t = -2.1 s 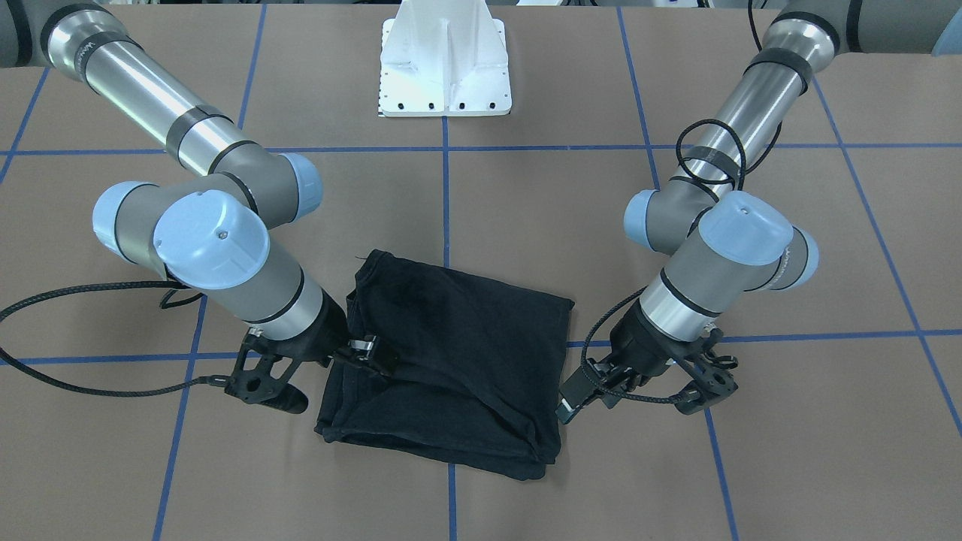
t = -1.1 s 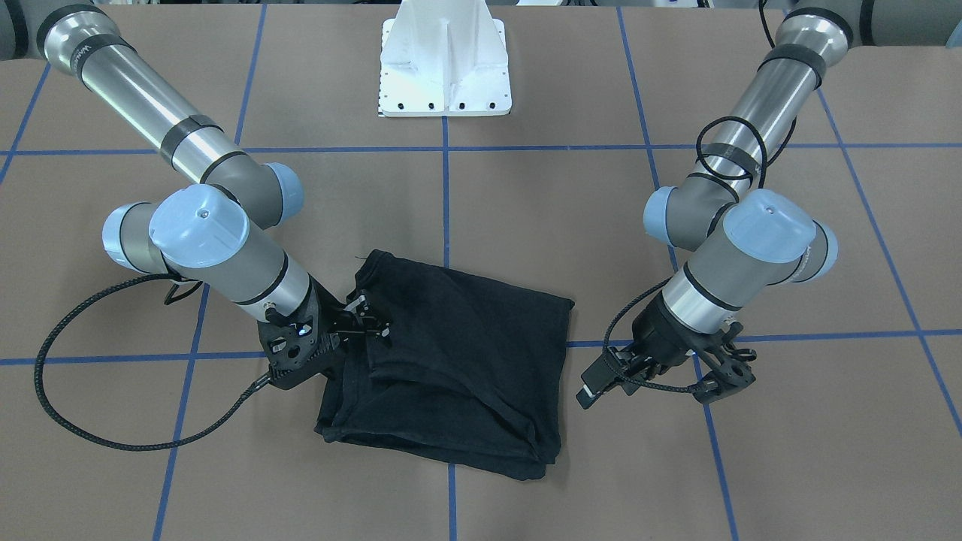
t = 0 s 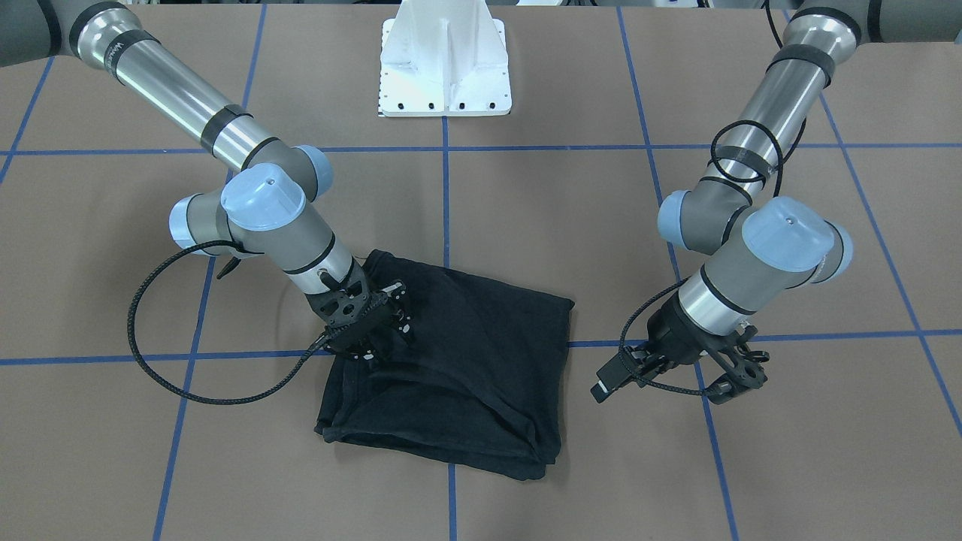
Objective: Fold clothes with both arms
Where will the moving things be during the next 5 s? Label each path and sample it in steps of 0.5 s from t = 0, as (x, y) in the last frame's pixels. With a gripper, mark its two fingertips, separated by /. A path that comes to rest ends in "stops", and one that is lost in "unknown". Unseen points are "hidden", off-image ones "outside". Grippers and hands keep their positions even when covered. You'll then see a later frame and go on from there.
robot's right gripper: (407, 342)/(384, 360) (399, 351)/(377, 367) (399, 348)/(381, 361) (390, 355)/(390, 355) (384, 362)/(384, 362) (386, 361)/(386, 361) (403, 350)/(393, 357) (411, 337)/(376, 363) (408, 338)/(385, 356) (400, 345)/(381, 359) (396, 348)/(381, 359)

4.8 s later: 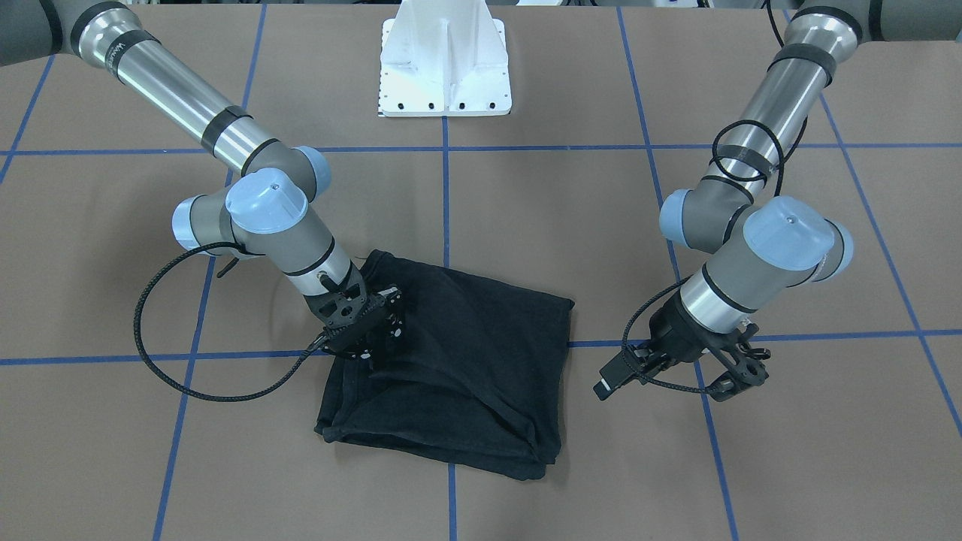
robot's right gripper: (398, 347)/(380, 360) (393, 350)/(386, 355) (392, 352)/(392, 352) (389, 354)/(389, 354) (386, 356)/(386, 356) (381, 360)/(376, 364) (396, 341)/(355, 373) (396, 335)/(361, 362) (388, 335)/(362, 357) (387, 334)/(365, 352) (380, 338)/(372, 345)

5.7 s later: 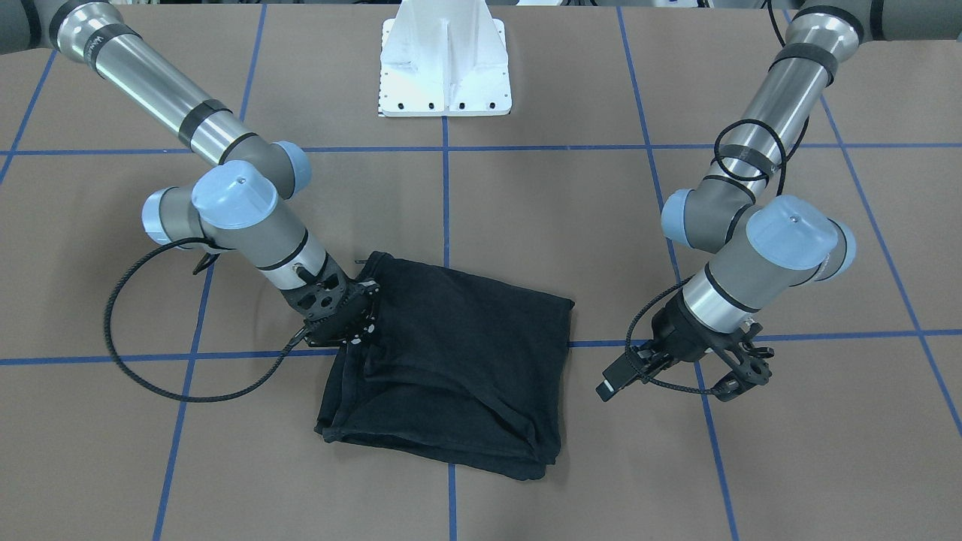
black folded garment: (448, 365) (443, 368) (436, 371) (429, 377) stops
robot's left gripper: (638, 380)/(602, 396) (637, 380)/(600, 396) (635, 380)/(599, 395) (633, 379)/(597, 394) (637, 382)/(598, 393) (745, 405)/(698, 403) (937, 395)/(874, 382) outside outside outside outside
robot's right gripper: (372, 343)/(371, 344) (353, 352)/(352, 352) (342, 366)/(341, 367) (330, 379)/(317, 388) (301, 389)/(242, 422) (177, 407)/(103, 430) (12, 374)/outside outside outside outside outside

